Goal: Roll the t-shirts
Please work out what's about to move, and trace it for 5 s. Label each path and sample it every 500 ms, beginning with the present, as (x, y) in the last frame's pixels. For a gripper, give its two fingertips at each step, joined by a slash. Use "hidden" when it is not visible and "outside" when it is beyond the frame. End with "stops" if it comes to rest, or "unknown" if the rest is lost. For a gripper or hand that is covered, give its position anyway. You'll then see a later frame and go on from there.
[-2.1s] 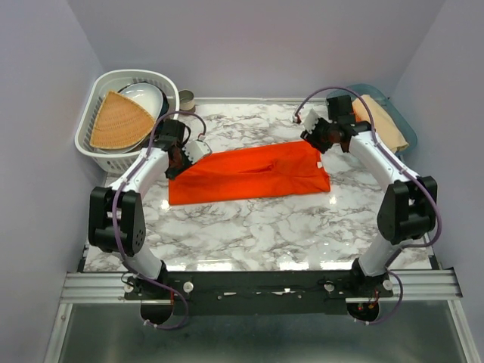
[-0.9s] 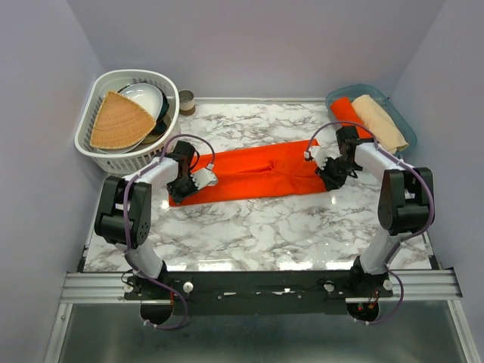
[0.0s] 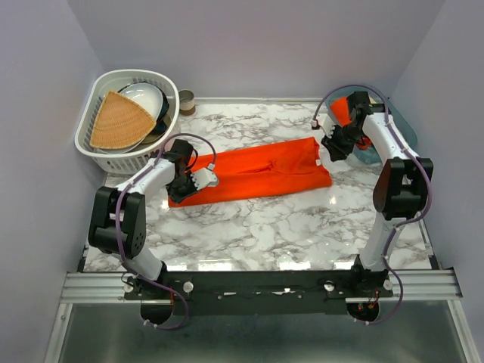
orange t-shirt with white tag: (252, 172) (252, 174) (252, 175) (254, 178) (256, 181) (259, 185) (264, 188) (265, 188) (262, 185) stops
robot's left gripper: (179, 203)/(179, 203) (184, 198)/(184, 198) (187, 204)/(187, 204) (197, 222)/(197, 222) (197, 215)/(197, 215) (217, 231)/(217, 231) (234, 239)/(234, 239) (232, 239)/(232, 239) (262, 234)/(262, 234) (264, 222)/(264, 222) (271, 229)/(271, 229)
robot's right gripper: (330, 161)/(332, 155) (306, 169)/(307, 165) (300, 154)/(301, 152) (295, 147)/(295, 145) (298, 151)/(299, 149) (300, 149)/(301, 148) (303, 155)/(303, 154) (294, 147)/(294, 147) (265, 133)/(265, 133) (284, 115)/(285, 114) (303, 133)/(304, 131)

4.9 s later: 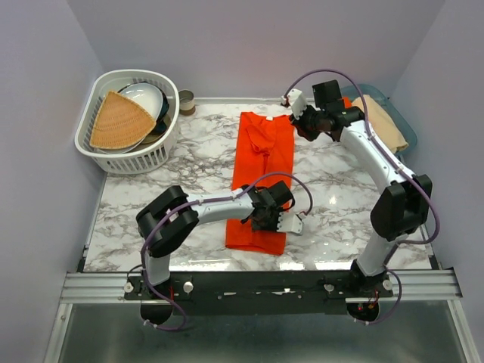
orange t-shirt with white tag: (261, 183) (271, 184) (271, 184) (271, 184) (271, 184) (271, 183) (270, 180) (269, 173) (268, 169) stops
robot's left gripper: (263, 229)/(263, 229) (271, 223)/(271, 230) (244, 195)/(256, 203) (239, 247)/(251, 244) (246, 249)/(255, 245) (250, 248)/(250, 248) (254, 236)/(254, 236) (250, 223)/(250, 223) (248, 214)/(248, 214) (243, 208)/(245, 207) (231, 195)/(238, 195)
robot's right gripper: (299, 134)/(300, 132) (322, 148)/(331, 140) (306, 211)/(325, 207) (296, 240)/(308, 247) (298, 245)/(306, 250) (301, 248)/(301, 248) (299, 238)/(299, 238) (302, 226)/(302, 226) (299, 213)/(299, 213) (297, 207)/(297, 207) (298, 173)/(304, 175)

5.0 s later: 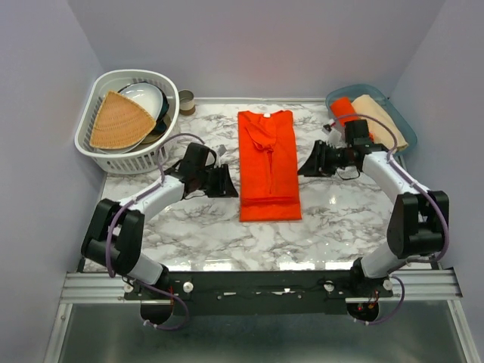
robot's left gripper: (231, 195)/(238, 195) (240, 218)/(242, 235) (248, 213)/(248, 230) (250, 217)/(248, 227) (249, 226)/(249, 226) (250, 224)/(250, 224) (249, 222)/(249, 222) (239, 215)/(240, 225) (244, 212)/(247, 233) (251, 213)/(252, 226) (252, 219)/(252, 219)
robot's right gripper: (298, 173)/(304, 175) (300, 211)/(304, 196) (301, 217)/(305, 199) (303, 219)/(307, 201) (301, 226)/(302, 207) (292, 236)/(288, 216) (282, 231)/(279, 213) (278, 212)/(278, 212) (281, 216)/(281, 216) (282, 219)/(282, 219) (286, 218)/(286, 218)

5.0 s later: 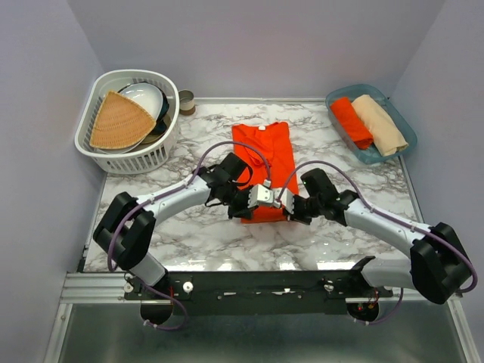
orange t-shirt with white tag: (265, 173) (268, 182) (269, 183) (268, 182) (267, 181) (266, 180) (265, 179) (265, 178) (265, 178) (263, 183) (262, 186)
robot's left gripper: (252, 219)/(252, 219) (249, 226)/(249, 226) (249, 219)/(249, 219) (247, 214)/(247, 215) (235, 208)/(238, 213) (245, 222)/(243, 241) (251, 209)/(251, 229) (252, 211)/(251, 229) (251, 218)/(251, 221) (249, 226)/(249, 226) (252, 228)/(252, 228)
robot's right gripper: (286, 218)/(286, 218) (288, 223)/(288, 223) (289, 221)/(289, 221) (287, 219)/(287, 219) (282, 215)/(282, 215) (281, 215)/(281, 215) (281, 215)/(281, 215) (281, 213)/(281, 213) (281, 213)/(281, 212) (308, 192)/(311, 182) (289, 236)/(286, 216)

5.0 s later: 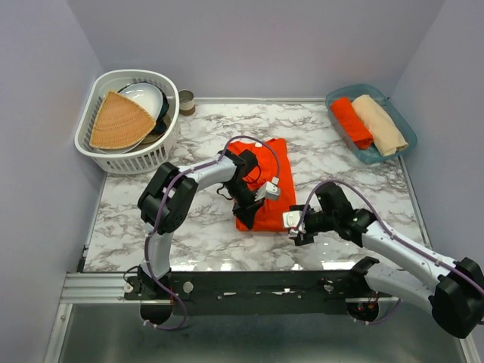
robot's left gripper: (252, 228)/(252, 228) (253, 228)/(252, 229) (248, 225)/(246, 233) (246, 210)/(247, 233) (249, 224)/(249, 227) (246, 225)/(246, 225) (242, 223)/(242, 223) (241, 218)/(241, 219) (232, 207)/(233, 224) (244, 216)/(243, 235) (246, 218)/(245, 235)
robot's right gripper: (289, 236)/(286, 216) (284, 236)/(281, 217) (282, 220)/(282, 220) (280, 222)/(280, 222) (284, 228)/(284, 228) (284, 228)/(284, 228) (282, 227)/(282, 227) (280, 222)/(280, 222) stops

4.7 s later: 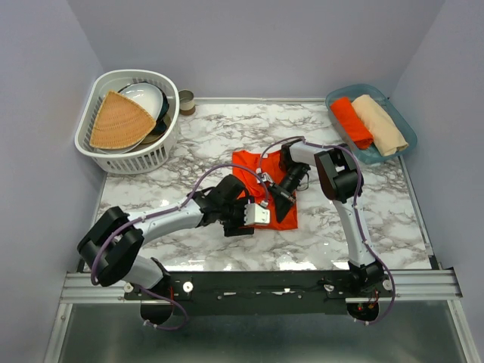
orange t-shirt with white tag: (265, 191) (265, 190) (266, 193) (267, 198) (265, 200) (265, 200) (266, 201) (268, 201) (270, 201) (267, 202) (264, 198)
robot's left gripper: (245, 214)/(244, 233) (248, 219)/(247, 226) (249, 225)/(249, 226) (248, 227)/(248, 229) (248, 230)/(248, 231) (246, 225)/(246, 229) (239, 211)/(238, 230) (244, 213)/(246, 233) (249, 222)/(250, 226) (245, 229)/(245, 229) (240, 217)/(241, 221)
robot's right gripper: (278, 222)/(278, 222) (278, 222)/(278, 222) (296, 198)/(298, 194) (293, 237)/(290, 219) (286, 244)/(281, 219) (279, 230)/(279, 230) (281, 230)/(281, 230) (282, 231)/(282, 231) (285, 231)/(285, 231) (285, 224)/(285, 224) (283, 217)/(283, 217)

